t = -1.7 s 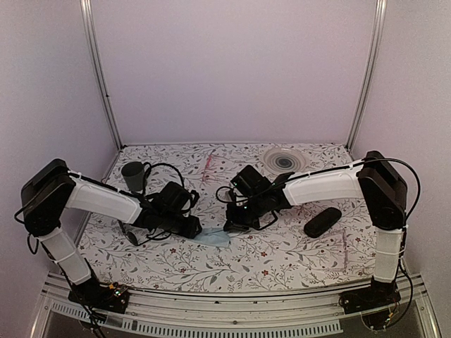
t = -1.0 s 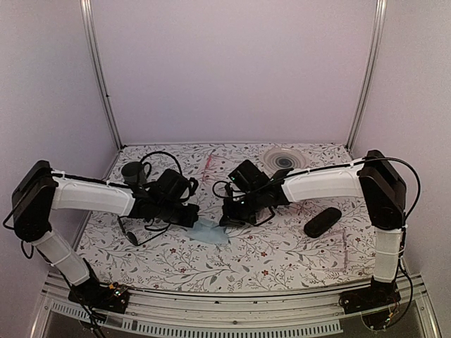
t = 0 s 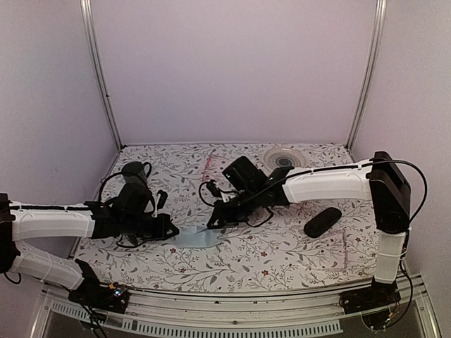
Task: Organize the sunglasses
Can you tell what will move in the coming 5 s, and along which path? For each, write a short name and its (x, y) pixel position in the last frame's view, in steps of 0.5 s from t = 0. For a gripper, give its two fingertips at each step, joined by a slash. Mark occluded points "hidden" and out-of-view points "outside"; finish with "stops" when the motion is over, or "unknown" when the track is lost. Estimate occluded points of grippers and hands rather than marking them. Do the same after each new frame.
light blue cloth: (196, 238) (195, 252) stops
robot's left gripper: (178, 232)/(178, 232) (179, 256)/(179, 256) (176, 261)/(176, 261) (176, 257)/(176, 257) (176, 254)/(176, 254) (177, 255)/(177, 255) (177, 254)/(177, 254) (170, 250)/(180, 248) (163, 245)/(174, 243) stops
robot's right gripper: (209, 228)/(209, 228) (206, 263)/(206, 263) (215, 268)/(215, 268) (215, 261)/(215, 261) (214, 254)/(214, 254) (216, 255)/(216, 255) (220, 249)/(223, 248) (220, 241)/(225, 241) (193, 254)/(197, 253) (199, 259)/(201, 258) (204, 247)/(206, 247)

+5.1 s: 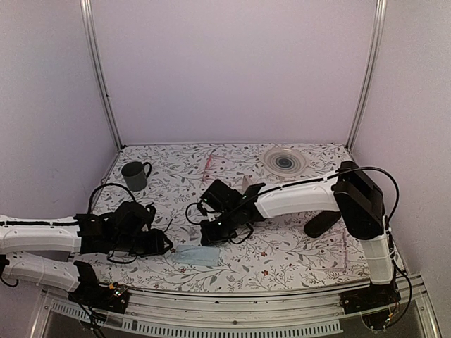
light blue cloth: (196, 256) (196, 256) (196, 256) (196, 256) (196, 256) (196, 256) (199, 256) (215, 261) (232, 263) (236, 263) (237, 263)
robot's left gripper: (162, 247)/(172, 245) (165, 249)/(175, 248) (168, 240)/(179, 241) (155, 234)/(169, 236) (155, 235)/(168, 237) (154, 236)/(168, 238) (155, 235)/(167, 238) (178, 236)/(187, 242) (204, 264)/(207, 276) (216, 270)/(217, 279) (222, 268)/(222, 275)
robot's right gripper: (203, 243)/(205, 243) (206, 237)/(212, 236) (206, 244)/(213, 239) (201, 266)/(204, 252) (209, 274)/(208, 261) (213, 267)/(212, 257) (216, 262)/(216, 260) (234, 263)/(234, 263) (252, 265)/(252, 264) (256, 266)/(256, 266) (257, 266)/(257, 266)

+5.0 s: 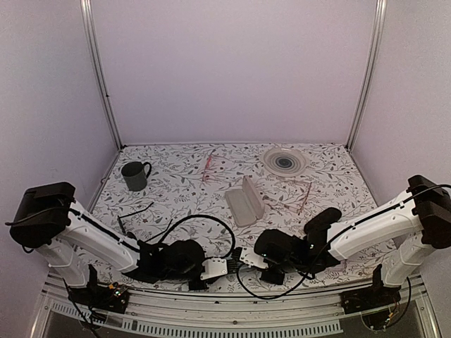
light blue cloth: (237, 263) (237, 262) (237, 261) (232, 244) (228, 230) (230, 223) (233, 217) (237, 212) (239, 209) stops
robot's left gripper: (222, 268)/(222, 275) (223, 269)/(223, 269) (222, 263)/(222, 263) (212, 238)/(212, 238) (213, 210)/(213, 210) (222, 199)/(222, 199) (226, 194)/(226, 194) (233, 192)/(233, 192) (236, 194)/(236, 194) (238, 193)/(238, 193) (238, 192)/(241, 197)
robot's right gripper: (257, 266)/(257, 266) (259, 265)/(259, 265) (258, 262)/(258, 262) (242, 250)/(242, 250) (233, 236)/(233, 236) (237, 225)/(237, 225) (240, 218)/(240, 218) (244, 214)/(244, 214) (249, 216)/(249, 216) (249, 214)/(249, 214) (245, 216)/(254, 215)

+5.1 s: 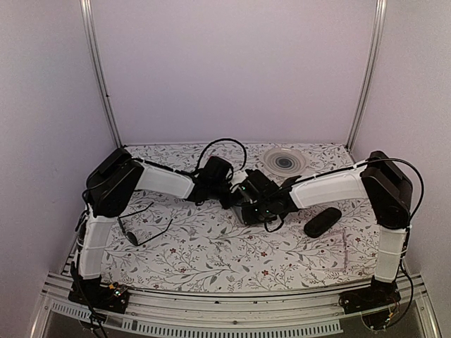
black aviator sunglasses: (139, 227) (139, 227) (139, 227) (139, 227) (139, 227) (139, 227) (142, 225) (144, 219) (164, 196) (189, 166) (204, 160)
robot's left gripper: (237, 191)/(242, 198) (233, 179)/(243, 193) (193, 148)/(216, 164) (136, 195)/(160, 191) (125, 231)/(139, 226) (127, 238)/(137, 234) (130, 239)/(132, 238) (131, 233)/(131, 233) (151, 213)/(151, 213) (179, 183)/(179, 183) (193, 177)/(193, 177)
robot's right gripper: (244, 216)/(255, 215) (238, 199)/(254, 199) (241, 177)/(259, 178) (260, 185)/(289, 185) (281, 202)/(309, 200) (280, 199)/(308, 198) (276, 198)/(303, 196) (272, 192)/(300, 192) (249, 202)/(271, 199) (213, 225)/(222, 214) (208, 187)/(213, 176)

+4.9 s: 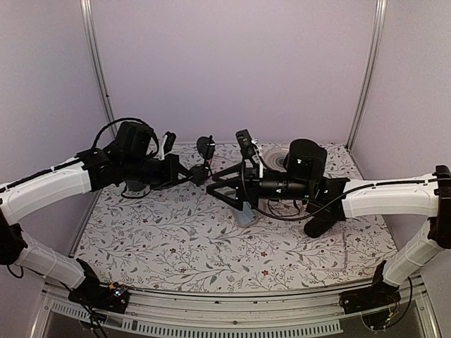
black aviator sunglasses: (203, 161) (213, 157) (213, 164) (213, 165) (213, 165) (214, 166) (221, 170) (237, 179) (236, 178) (237, 182) (237, 183)
robot's left gripper: (192, 177)/(193, 177) (201, 176)/(201, 176) (201, 182)/(201, 182) (201, 182)/(201, 182) (200, 185)/(200, 185) (200, 185)/(200, 185) (191, 190)/(199, 187) (194, 186)/(202, 185) (231, 182)/(237, 182) (239, 183)/(241, 183) (243, 185)/(243, 185)
robot's right gripper: (208, 189)/(213, 178) (209, 168)/(214, 160) (217, 164)/(225, 159) (223, 163)/(230, 161) (219, 166)/(222, 166) (218, 166)/(218, 166) (232, 170)/(232, 170) (243, 178)/(243, 178) (242, 179)/(242, 179) (243, 180)/(243, 180) (244, 183)/(245, 184)

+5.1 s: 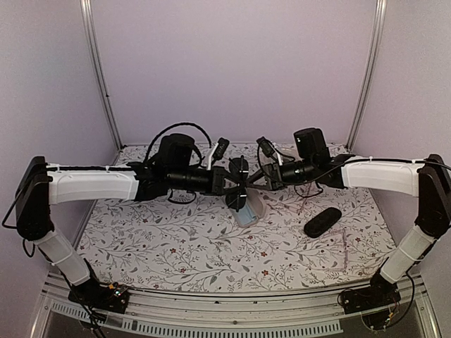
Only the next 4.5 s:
black aviator sunglasses: (237, 184) (237, 193) (239, 200) (240, 203) stops
robot's left gripper: (243, 185)/(244, 185) (243, 193)/(244, 193) (245, 198)/(245, 197) (244, 199)/(244, 198) (245, 201)/(245, 201) (246, 201)/(246, 201) (243, 203)/(245, 201) (239, 201)/(246, 194) (221, 191)/(232, 184) (178, 198)/(203, 190)
robot's right gripper: (245, 185)/(248, 185) (267, 186)/(276, 187) (287, 199)/(300, 201) (287, 192)/(300, 195) (287, 193)/(299, 196) (286, 194)/(298, 197) (286, 195)/(298, 197) (286, 195)/(298, 197) (286, 195)/(298, 197) (282, 187)/(295, 190)

